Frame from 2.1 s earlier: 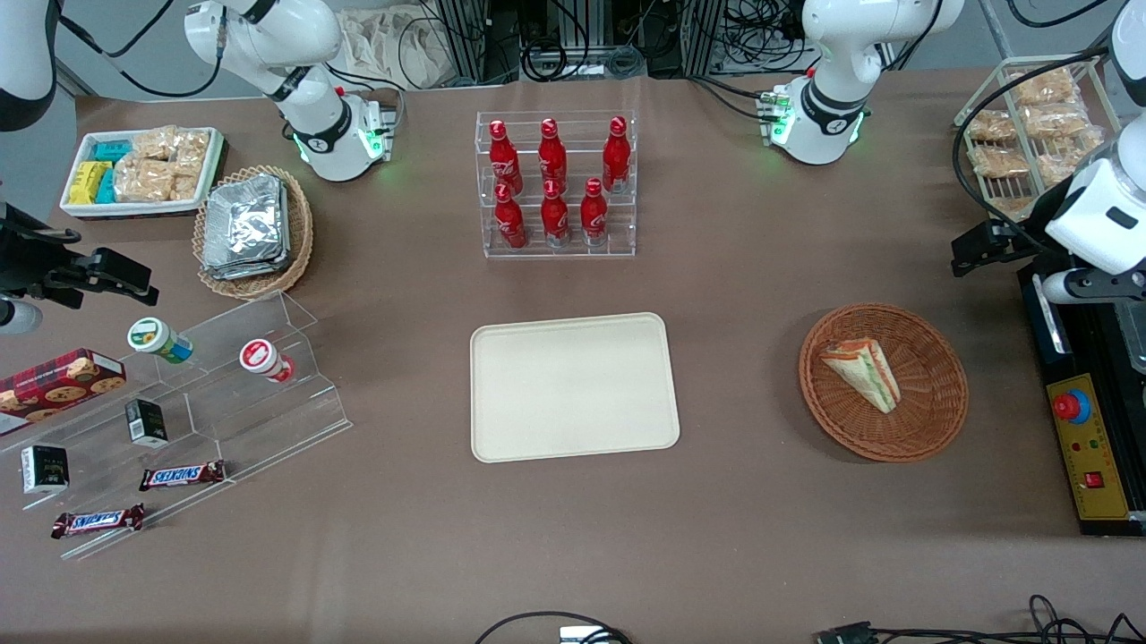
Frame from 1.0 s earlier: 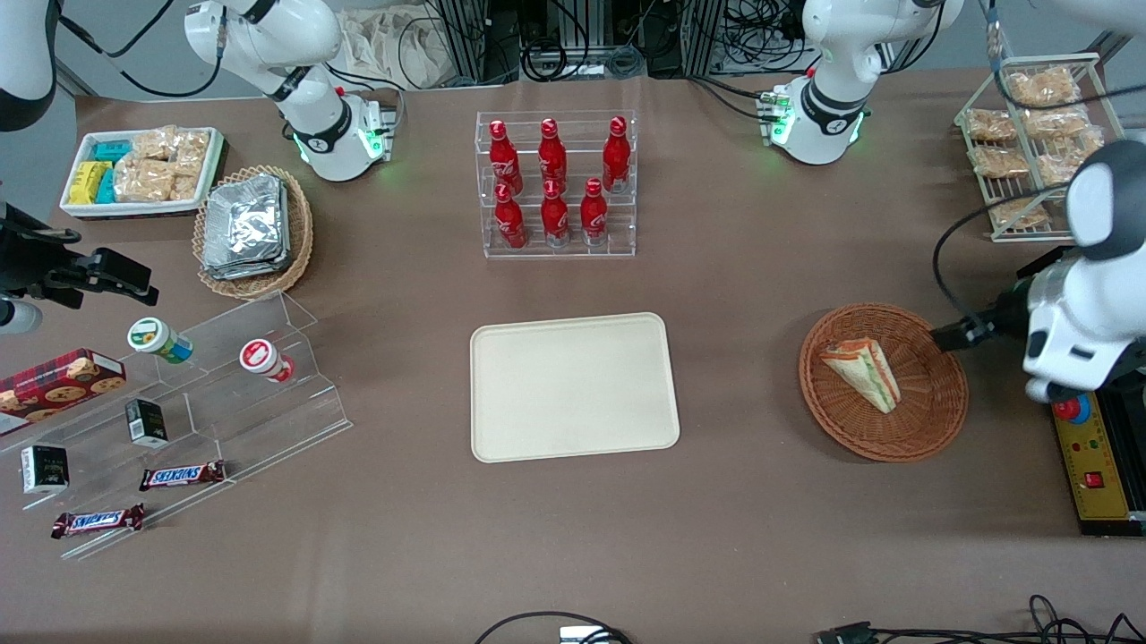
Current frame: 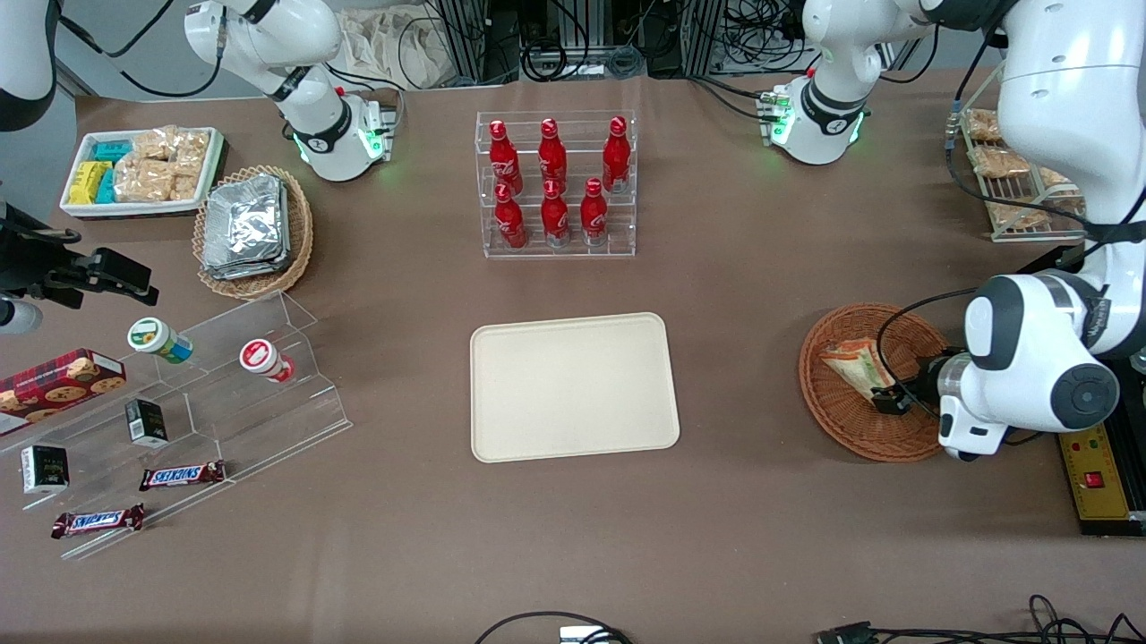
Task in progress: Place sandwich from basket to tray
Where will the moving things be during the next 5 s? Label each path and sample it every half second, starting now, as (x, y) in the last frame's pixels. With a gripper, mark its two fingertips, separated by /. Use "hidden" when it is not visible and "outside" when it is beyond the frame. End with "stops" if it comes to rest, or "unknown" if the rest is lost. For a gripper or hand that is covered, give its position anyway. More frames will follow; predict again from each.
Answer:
triangular sandwich: (863, 372) (863, 372) (863, 372) (866, 371) (870, 369) (836, 353) (780, 348) (724, 349) (702, 347) hidden hidden
gripper: (878, 391)/(918, 362) (861, 391)/(897, 362) (849, 381)/(885, 353) (849, 375)/(873, 356) (863, 371)/(875, 361) (845, 348)/(855, 343) (774, 337)/(786, 335) (717, 339)/(729, 338) (684, 346)/(697, 345) (657, 360)/(669, 359) (641, 361)/(653, 360)

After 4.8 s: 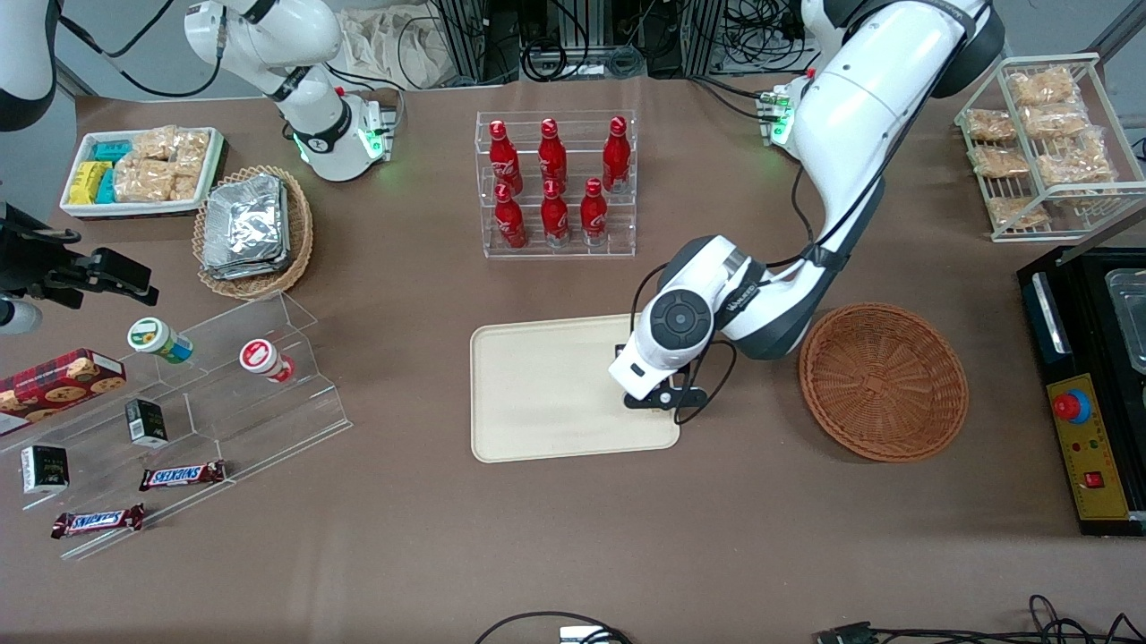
gripper: (647, 361)/(659, 360) (639, 362)/(653, 362) (627, 365)/(665, 363) (636, 378)/(687, 372) (696, 361)/(754, 348) (789, 335)/(856, 325) (912, 298)/(988, 295) (962, 286)/(1040, 286) (946, 280)/(1022, 281) (941, 260)/(1017, 259) (934, 257)/(1009, 255)

